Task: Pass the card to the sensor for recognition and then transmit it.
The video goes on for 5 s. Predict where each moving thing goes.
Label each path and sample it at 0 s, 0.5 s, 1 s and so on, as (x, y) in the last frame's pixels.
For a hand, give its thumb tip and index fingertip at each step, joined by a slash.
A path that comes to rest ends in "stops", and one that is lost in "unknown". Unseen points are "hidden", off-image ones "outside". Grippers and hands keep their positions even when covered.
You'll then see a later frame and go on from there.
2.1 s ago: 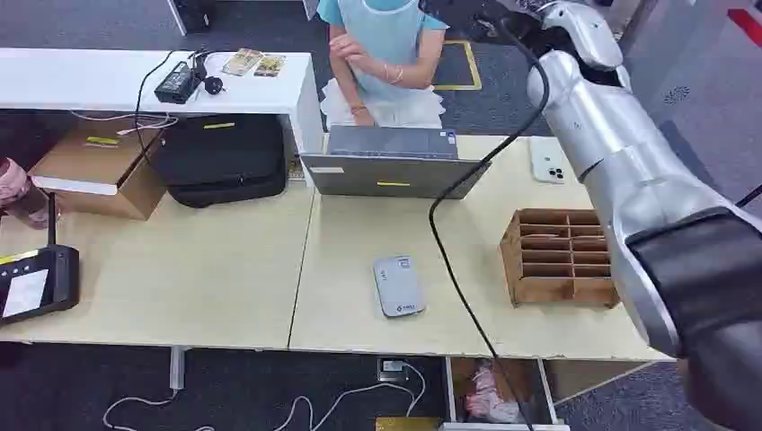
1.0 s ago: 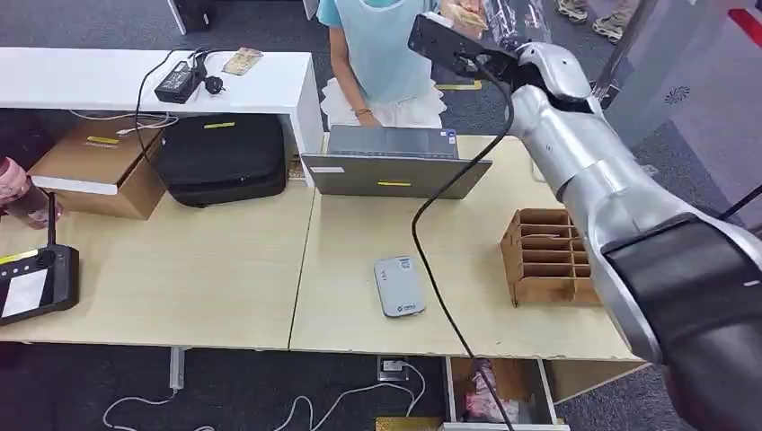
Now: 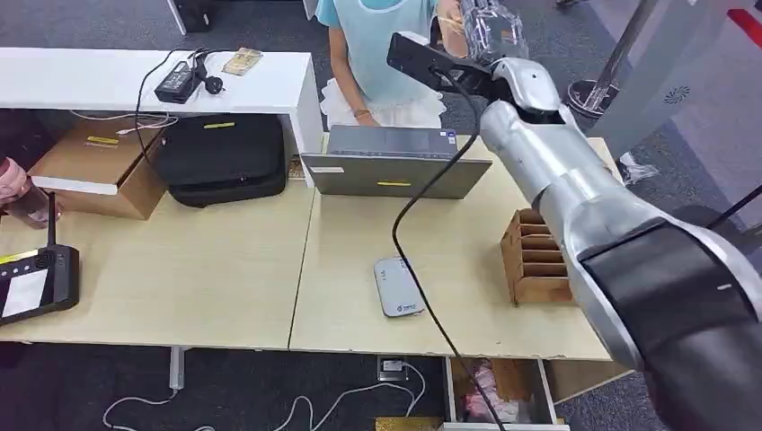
yellow printed card: hidden (460, 31) hidden hidden hidden (525, 7) (570, 32) (564, 73) (557, 113) (520, 158) (475, 203)
right robot hand: (457, 35)/(467, 12) (460, 34)/(468, 19) (472, 33)/(480, 19) (481, 29)/(491, 14) (480, 11)/(493, 1) outside (602, 21)/(609, 15) (595, 62)/(601, 51) (587, 104)/(593, 88) (547, 147)/(550, 131) (497, 191)/(499, 177)
left robot hand: outside outside outside outside outside (124, 422)/(112, 396) (102, 417)/(90, 392) (84, 423)/(73, 404) (66, 429)/(56, 416) outside outside
human hand on the right: (464, 30)/(467, 46) (459, 31)/(452, 44) (469, 87)/(450, 95) (444, 74)/(433, 83) (407, 126)/(410, 137) stops

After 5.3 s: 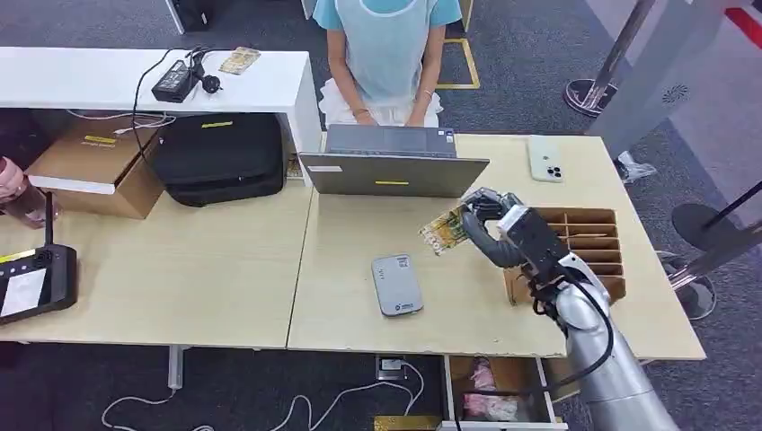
yellow printed card: (448, 230) (436, 253) (424, 277) (412, 294) (401, 289) (393, 286) (396, 290) (399, 293) (402, 291) stops
right robot hand: (468, 218)/(468, 204) (454, 241)/(454, 227) (440, 265)/(440, 250) (426, 282)/(427, 268) (415, 278)/(416, 265) (407, 274)/(408, 263) (409, 278)/(410, 266) (411, 280)/(412, 266) (414, 278)/(415, 265) (417, 279)/(418, 266) (419, 283)/(420, 271)
left robot hand: outside outside outside outside outside outside (68, 428)/(57, 411) (86, 421)/(71, 398) (90, 418)/(75, 393) (97, 413)/(82, 386) (108, 404)/(92, 376)

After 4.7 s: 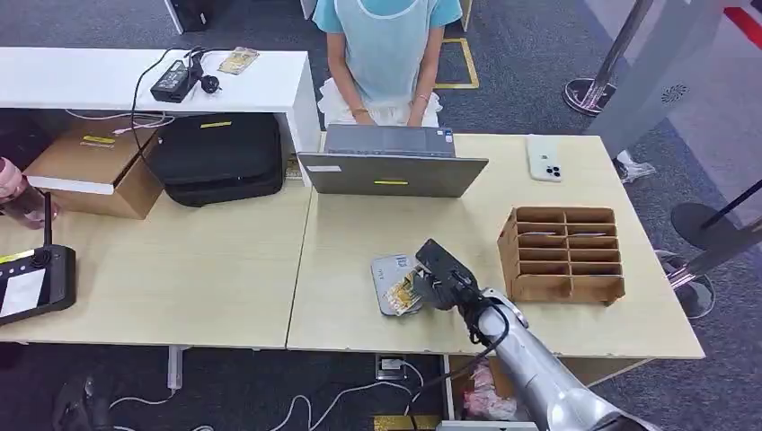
yellow printed card: (406, 293) (406, 296) (392, 300) (395, 284) (412, 252) (478, 152) (502, 65) (460, 56) (430, 51) (420, 55) (429, 61)
right robot hand: (419, 281)/(419, 269) (419, 285)/(420, 273) (405, 287)/(406, 274) (414, 269)/(413, 255) (438, 238)/(435, 223) (511, 149)/(514, 132) (532, 63)/(540, 46) (479, 54)/(485, 35) (438, 49)/(443, 29) (414, 51)/(419, 32) (418, 61)/(424, 42)
left robot hand: (105, 407)/(89, 379) (109, 401)/(94, 374) (104, 408)/(87, 381) (88, 420)/(75, 396) (75, 429)/(65, 409) (75, 426)/(64, 407) (87, 415)/(73, 390) (88, 413)/(73, 387) (93, 407)/(78, 380) (107, 395)/(89, 367) (119, 383)/(101, 355)
human hand on the right: (407, 126)/(411, 137) (407, 126)/(411, 137) (407, 126)/(411, 137) (407, 126)/(411, 137) (407, 126)/(411, 137) (407, 126)/(411, 137) (407, 126)/(411, 137) (407, 126)/(411, 137) (403, 118)/(404, 130) (392, 97)/(386, 112) (406, 92)/(405, 105)

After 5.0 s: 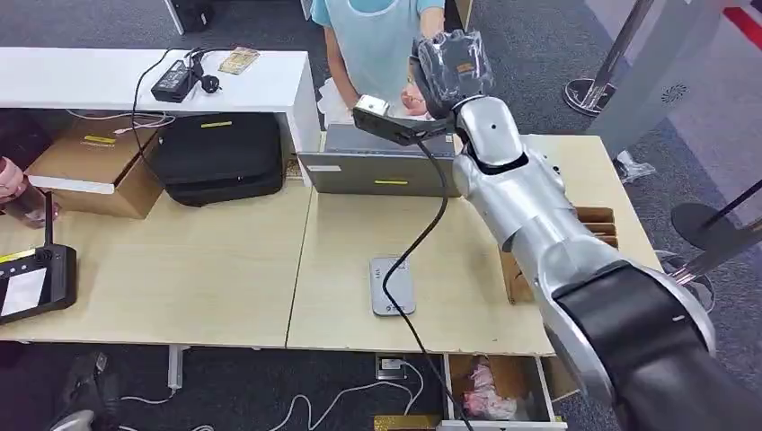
yellow printed card: (429, 61) (433, 64) (380, 63) (314, 61) (261, 60) stops
right robot hand: (418, 61)/(424, 42) (425, 74)/(426, 45) (472, 61)/(483, 31) (530, 42)/(553, 14) (578, 29)/(611, 0) (586, 40)/(616, 1) (595, 52)/(622, 2) (601, 63)/(627, 5) (602, 71)/(630, 17) (602, 79)/(634, 29) (631, 110)/(661, 61)
left robot hand: (119, 383)/(101, 355) (125, 379)/(108, 352) (123, 384)/(106, 357) (118, 392)/(102, 364) (118, 398)/(104, 370) (135, 400)/(129, 374) (152, 401)/(154, 378) (166, 402)/(174, 381) outside outside outside
human hand on the right: (406, 92)/(405, 105) (420, 81)/(409, 105) (381, 64)/(367, 77) (328, 45)/(314, 42) (296, 36)/(283, 23) (346, 70)/(340, 64) (396, 103)/(396, 106) (436, 130)/(442, 139) stops

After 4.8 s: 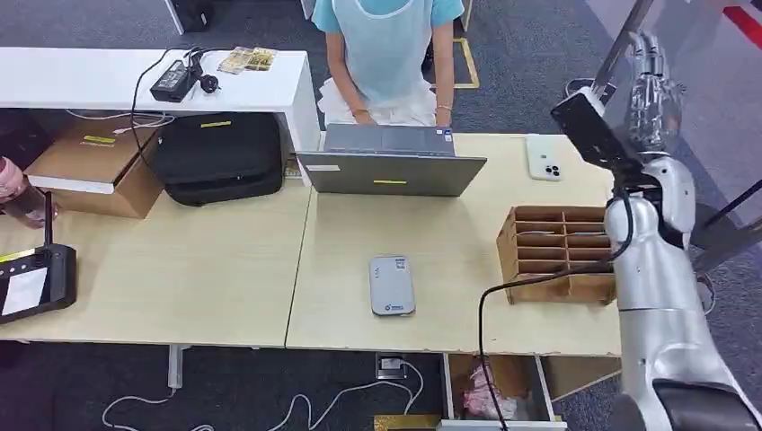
right robot hand: (602, 83)/(636, 36) (674, 149)/(699, 99) (707, 217)/(731, 166) (669, 257)/(693, 208) (624, 263)/(645, 216) (594, 268)/(613, 222) (593, 271)/(611, 228) (588, 275)/(605, 232) (579, 277)/(593, 233) (577, 271)/(594, 229) (589, 276)/(607, 235)

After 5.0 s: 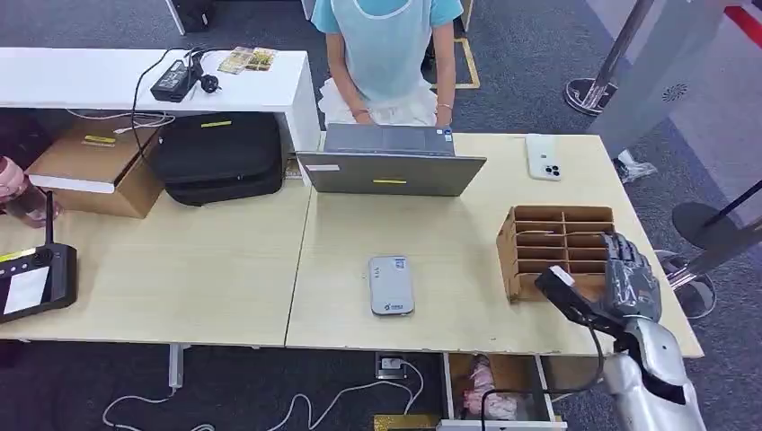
thin key card: (588, 236) (588, 236) (590, 238) (591, 229) (591, 217) (592, 205) (541, 158) (512, 130) hidden hidden hidden
right robot hand: (589, 276)/(607, 235) (595, 277)/(613, 240) (595, 273)/(606, 255) (594, 254)/(603, 239) (592, 230)/(601, 214) (591, 206)/(599, 189) (539, 158)/(546, 142) (502, 119)/(509, 103) (482, 81)/(488, 64) (458, 68)/(462, 48) (430, 64)/(433, 40)
human hand on the right: (436, 130)/(442, 139) (436, 130)/(442, 139) (436, 130)/(442, 139) (434, 130)/(440, 139) (433, 130)/(439, 139) (431, 130)/(437, 139) (426, 116)/(429, 127) (442, 70)/(440, 84) (473, 70)/(465, 85) (455, 78)/(447, 96) (436, 86)/(426, 105)

